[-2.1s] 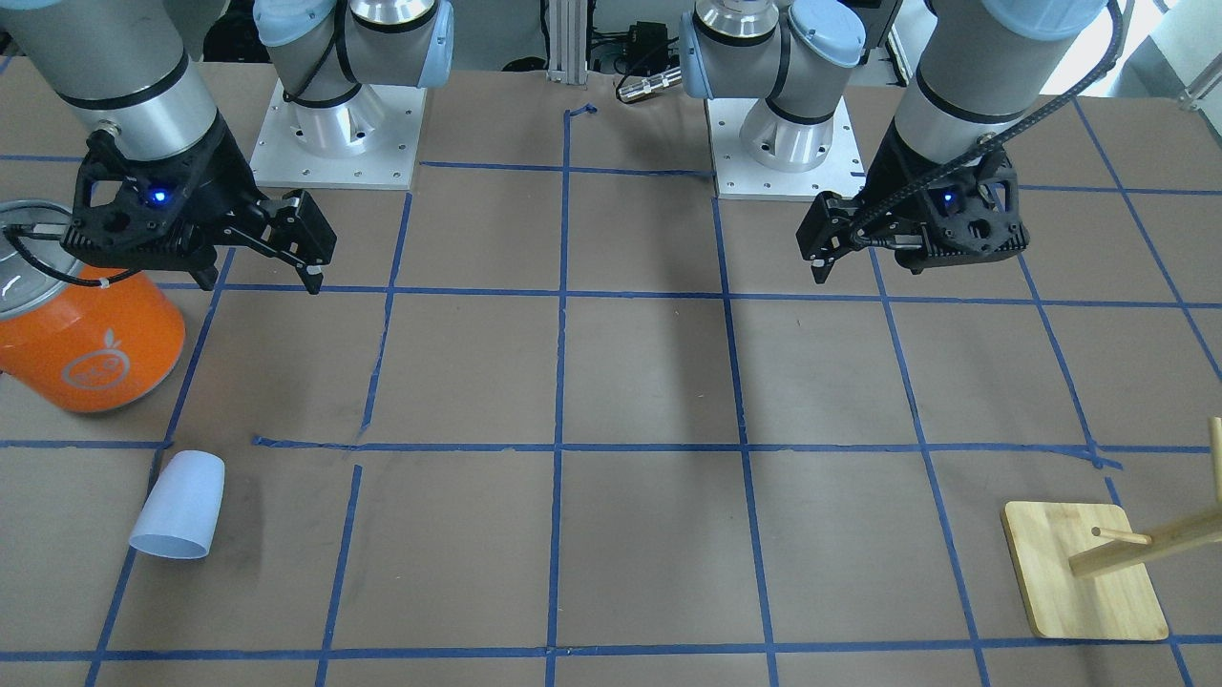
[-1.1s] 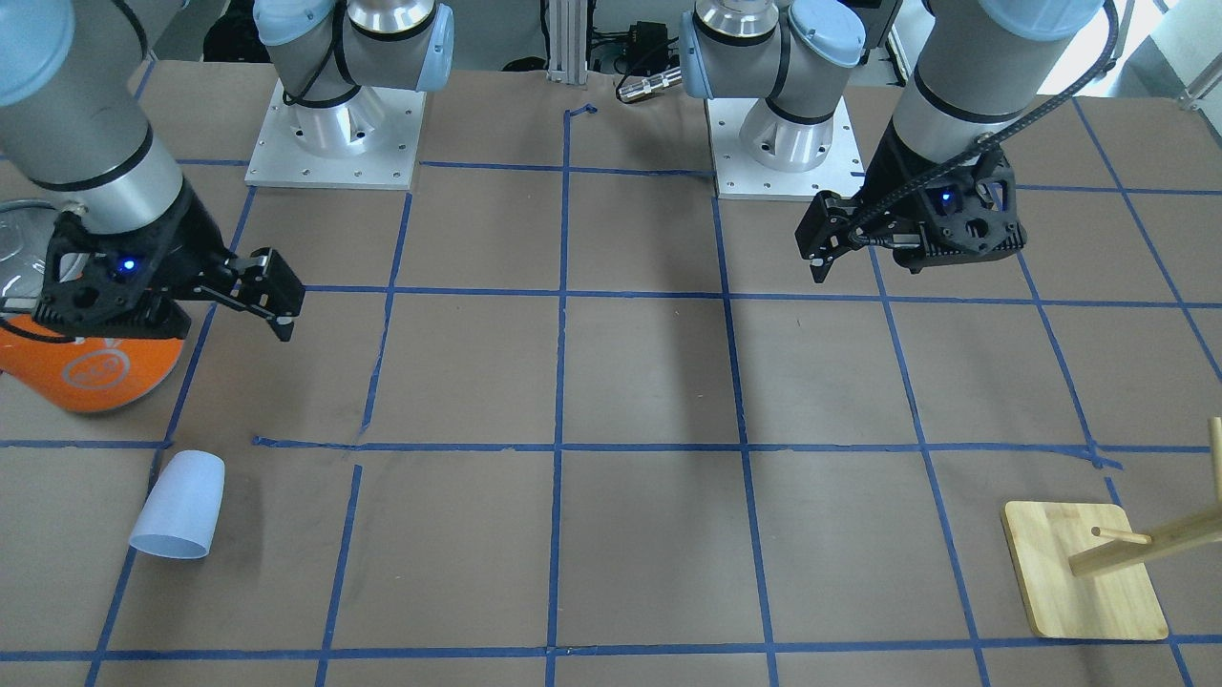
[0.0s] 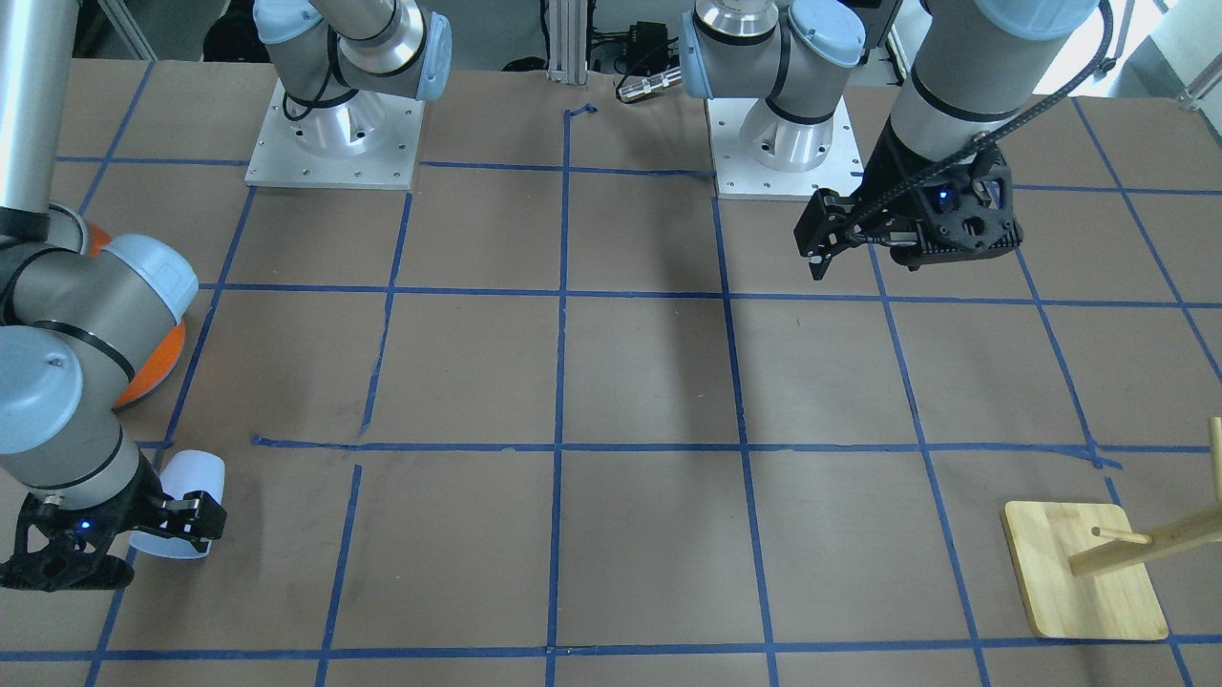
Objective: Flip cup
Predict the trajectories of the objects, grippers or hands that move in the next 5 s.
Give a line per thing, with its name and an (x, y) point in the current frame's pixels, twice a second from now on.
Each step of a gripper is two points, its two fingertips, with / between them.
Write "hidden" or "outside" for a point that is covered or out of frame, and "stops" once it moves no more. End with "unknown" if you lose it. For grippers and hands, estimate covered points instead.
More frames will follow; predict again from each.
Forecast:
light blue cup: (180, 506) (180, 506) (180, 506) (180, 506) (180, 506) (178, 506) (175, 507) (205, 509) (290, 514) (375, 519) (469, 491)
robot's right gripper: (200, 543)/(109, 543) (187, 544)/(99, 543) (204, 544)/(118, 544) (210, 542)/(128, 540) (212, 542)/(132, 538) (221, 536)/(142, 532) (217, 535)/(148, 531) (199, 537)/(124, 534) (290, 529)/(207, 543) (408, 500)/(336, 540) (527, 467)/(481, 520)

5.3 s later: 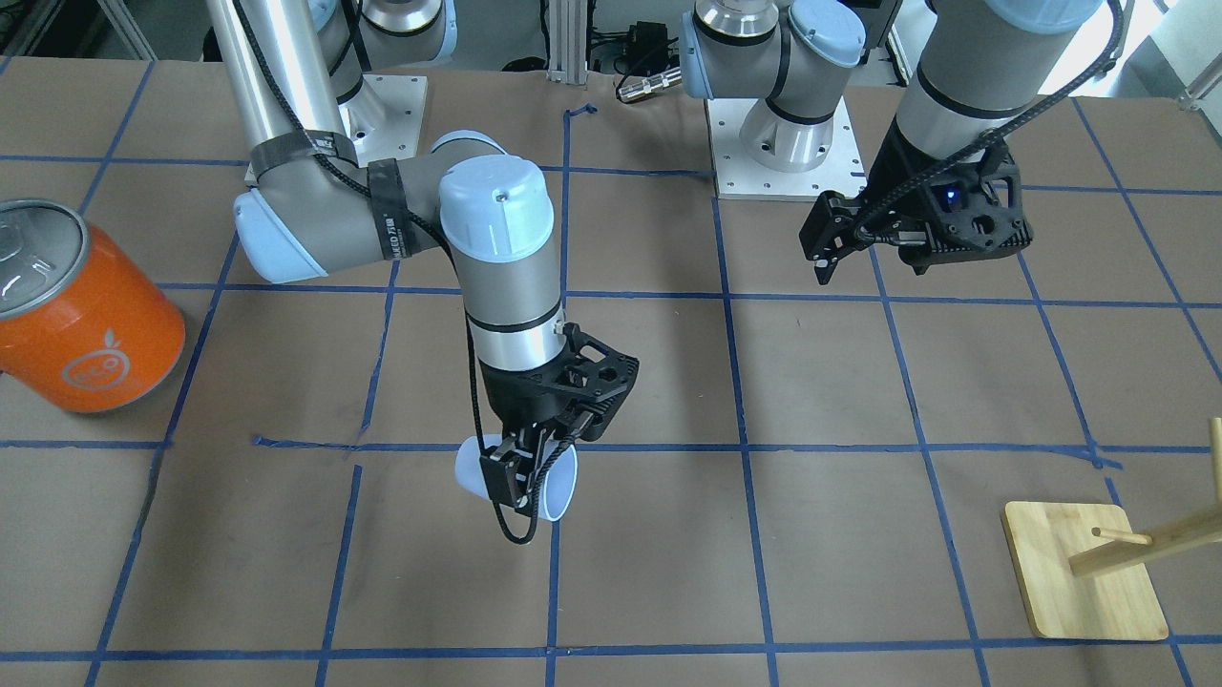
light blue cup: (517, 475) (568, 458) (583, 451) (594, 446) (605, 450) (615, 459) (625, 467) stops
robot's left gripper: (910, 268)/(823, 278) (944, 270)/(859, 284) (948, 268)/(864, 284) (948, 265)/(865, 281) (947, 260)/(863, 276) (943, 258)/(860, 274) (946, 259)/(864, 274) (904, 308)/(829, 318) (821, 436)/(757, 438) (738, 480)/(680, 475) (683, 464)/(627, 455)
robot's right gripper: (563, 456)/(526, 509) (608, 434)/(589, 487) (633, 423)/(627, 474) (629, 418)/(625, 467) (633, 415)/(629, 465) (640, 406)/(636, 463) (641, 405)/(637, 462) (606, 415)/(588, 474) (402, 476)/(328, 540) (244, 456)/(130, 498) (218, 377)/(102, 383)

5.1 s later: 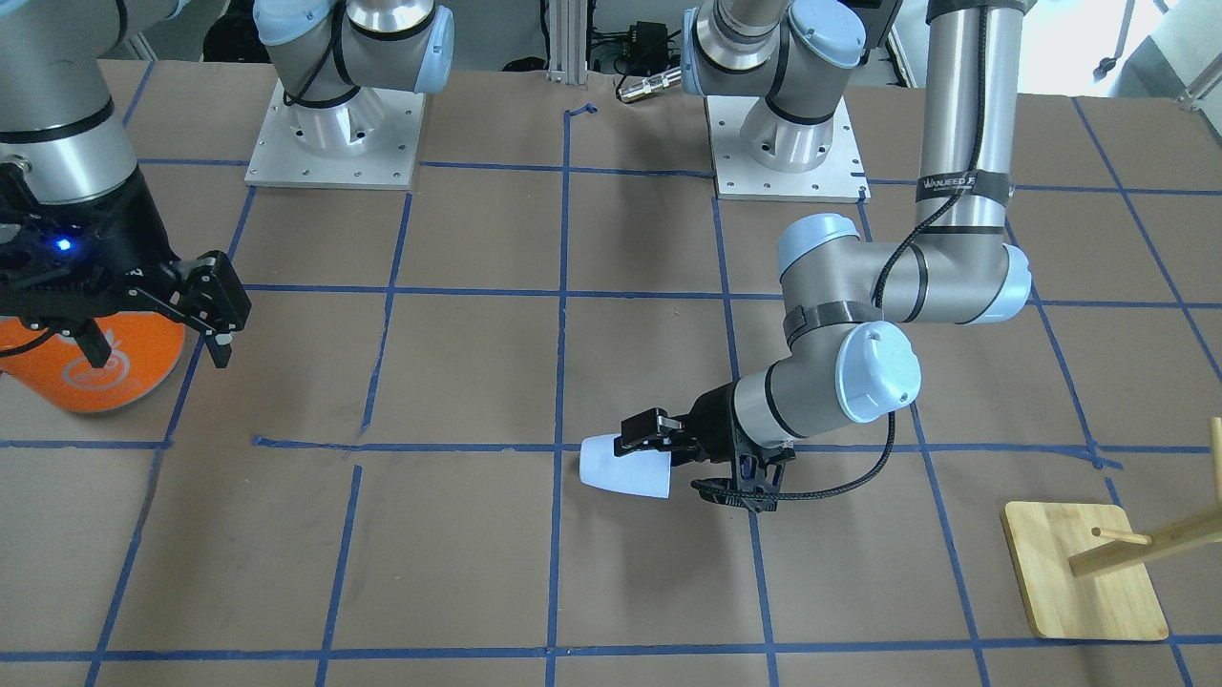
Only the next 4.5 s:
light blue cup: (626, 464) (631, 468) (641, 473) (715, 495) (788, 520) (859, 544) stops
robot's left gripper: (673, 458)/(619, 449) (646, 445)/(608, 438) (643, 459)/(631, 458) (698, 483)/(694, 483) (804, 512)/(800, 513) (842, 533)/(838, 533) (841, 535)/(817, 534) (877, 480)/(801, 475) (916, 343)/(824, 340) (928, 280)/(835, 280)
robot's right gripper: (221, 363)/(108, 364) (241, 307)/(143, 290) (243, 300)/(148, 280) (242, 282)/(146, 263) (298, 252)/(196, 240) (335, 246)/(233, 238) (336, 248)/(234, 240) (338, 249)/(237, 241) (341, 254)/(242, 246) (333, 262)/(235, 253)

